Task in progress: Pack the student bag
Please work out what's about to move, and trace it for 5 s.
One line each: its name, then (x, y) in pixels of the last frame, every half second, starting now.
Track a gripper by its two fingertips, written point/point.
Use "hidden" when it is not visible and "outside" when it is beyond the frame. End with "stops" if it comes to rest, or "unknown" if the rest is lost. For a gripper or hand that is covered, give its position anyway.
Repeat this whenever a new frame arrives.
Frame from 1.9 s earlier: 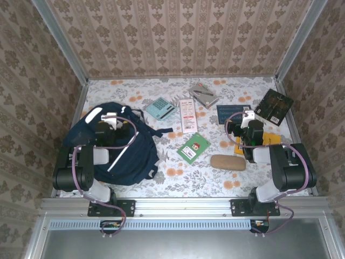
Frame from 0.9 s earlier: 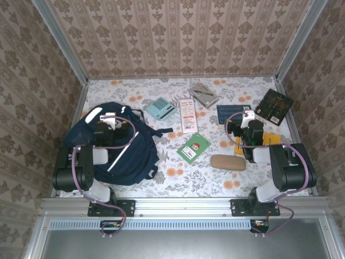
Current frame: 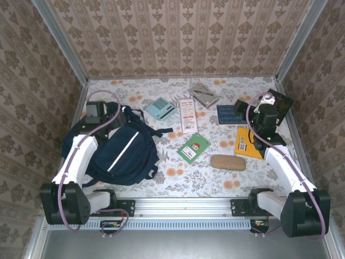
navy backpack: (113, 144) (113, 144) (113, 144) (113, 144) (113, 144) (122, 137) (121, 136) stops
teal calculator: (161, 109) (161, 109) (161, 109) (161, 109) (161, 109) (167, 109) (172, 111) (176, 113) (178, 113) stops
robot's left gripper: (103, 124)/(120, 117) (117, 129)/(133, 123) (104, 138)/(120, 129) (103, 160)/(116, 149) (112, 170)/(122, 160) (111, 155)/(120, 148) (105, 135)/(116, 129) (131, 129)/(142, 128) (146, 138)/(155, 141) (145, 144)/(148, 146) (144, 136)/(144, 136)
robot's right gripper: (240, 101)/(258, 108) (202, 114)/(221, 114) (156, 150)/(171, 142) (145, 135)/(153, 131) (148, 131)/(148, 131) (157, 136)/(157, 136) (141, 149)/(144, 148) (166, 132)/(173, 130) (173, 134)/(181, 133) (175, 134)/(182, 133) (166, 132)/(171, 131)

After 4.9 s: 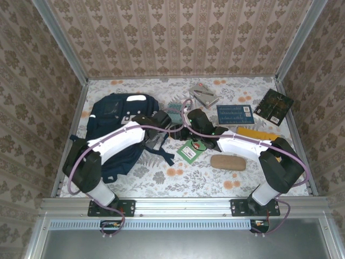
navy backpack: (121, 134) (122, 134) (124, 134) (125, 135) (125, 136) (126, 137) (126, 137) (127, 126) (126, 121) stops
robot's left gripper: (143, 138)/(143, 138) (145, 136)/(145, 136) (145, 136)/(145, 136) (146, 136)/(146, 137) (148, 137)/(148, 137) (147, 138)/(147, 138) (147, 139)/(147, 139) (136, 130)/(136, 130) (132, 131)/(140, 133) (143, 148)/(148, 148) (139, 142)/(145, 142)
robot's right gripper: (170, 131)/(175, 131) (155, 135)/(158, 135) (153, 133)/(157, 133) (158, 129)/(164, 129) (152, 110)/(159, 113) (158, 117)/(166, 122) (159, 119)/(161, 121) (162, 120)/(162, 120) (161, 120)/(161, 120) stops

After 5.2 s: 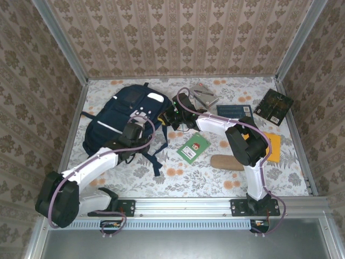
navy backpack: (125, 121) (123, 119) (120, 118) (118, 122) (117, 124) (116, 124) (117, 124) (119, 121) (122, 117) stops
robot's left gripper: (140, 143)/(146, 143) (135, 139)/(141, 139) (124, 133)/(131, 132) (129, 141)/(134, 141) (128, 140)/(135, 139) (125, 140)/(131, 138) (126, 155)/(131, 152) (117, 155)/(123, 152) (116, 146)/(122, 143) (115, 148)/(121, 144) (116, 149)/(121, 145)
robot's right gripper: (159, 120)/(159, 120) (156, 120)/(156, 120) (150, 121)/(151, 121) (146, 119)/(146, 119) (148, 119)/(148, 121) (148, 126)/(154, 133) (146, 120)/(153, 120) (150, 134)/(158, 132) (148, 144)/(153, 137) (144, 144)/(145, 134) (147, 143)/(147, 141)

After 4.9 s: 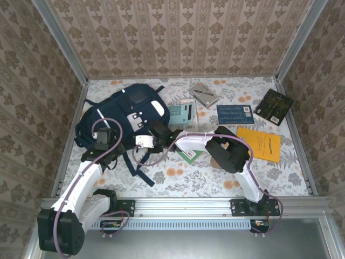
robot's left gripper: (115, 149)/(121, 145) (116, 149)/(122, 145) (127, 147)/(131, 145) (126, 147)/(132, 145) (124, 143)/(129, 141) (124, 142)/(129, 140) (129, 138)/(130, 138) (122, 139)/(122, 139) (121, 139)/(123, 138) (125, 136)/(130, 135) (128, 135)/(134, 134)
robot's right gripper: (148, 147)/(148, 140) (146, 140)/(146, 140) (143, 134)/(143, 134) (141, 133)/(141, 133) (140, 130)/(140, 130) (140, 131)/(140, 131) (140, 131)/(140, 131) (140, 130)/(140, 130) (141, 129)/(141, 129) (140, 127)/(140, 127) (140, 127)/(140, 127)

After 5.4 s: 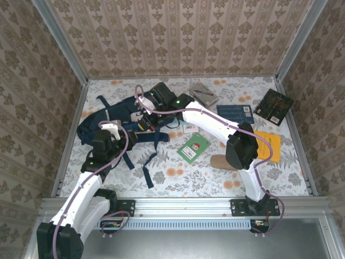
navy backpack: (124, 119) (124, 119) (123, 119) (126, 118) (126, 117) (126, 117) (128, 119) (130, 120) (132, 121) (135, 120) (138, 119)
robot's left gripper: (129, 134)/(135, 133) (131, 133)/(136, 132) (130, 133)/(130, 133) (113, 138)/(113, 138) (107, 137)/(107, 137) (115, 138)/(115, 138) (124, 146)/(124, 146) (142, 144)/(142, 144) (144, 147)/(144, 147) (147, 151)/(147, 151) (139, 152)/(139, 152)
robot's right gripper: (140, 127)/(140, 127) (140, 127)/(140, 127) (139, 127)/(139, 127) (141, 131)/(141, 131) (139, 130)/(139, 130) (146, 133)/(149, 129) (150, 135)/(154, 132) (161, 121)/(167, 120) (154, 130)/(162, 135) (153, 136)/(155, 137) (157, 135)/(157, 135)

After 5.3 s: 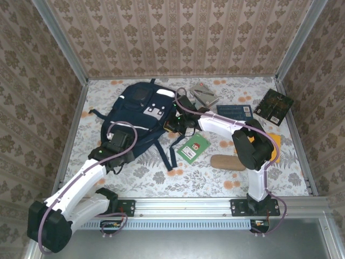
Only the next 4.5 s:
navy backpack: (140, 119) (140, 116) (144, 121) (147, 120) (149, 119) (153, 119) stops
teal calculator: (184, 111) (186, 101) (189, 98) (191, 96) (193, 94) (194, 93) stops
grey notebook: (204, 96) (205, 94) (208, 93) (209, 93) (211, 92) (213, 92) stops
dark pen: (203, 93) (204, 92) (208, 91) (210, 91) (212, 90) (214, 89) stops
green booklet: (194, 148) (194, 148) (194, 148) (194, 148) (194, 148) (197, 147) (205, 146) (208, 146) stops
robot's left gripper: (125, 154)/(125, 154) (130, 148)/(130, 148) (151, 151)/(151, 151) (154, 152)/(154, 152) (134, 150)/(134, 150) (145, 150)/(145, 150) (155, 154)/(155, 154) (158, 156)/(158, 156) (151, 151)/(151, 151) (142, 153)/(142, 153)
robot's right gripper: (167, 127)/(167, 127) (168, 111)/(174, 114) (164, 130)/(172, 133) (167, 137)/(167, 137) (178, 131)/(178, 131) (174, 130)/(180, 133) (165, 137)/(173, 141) (170, 140)/(174, 143) (173, 138)/(173, 138) (180, 134)/(180, 134)

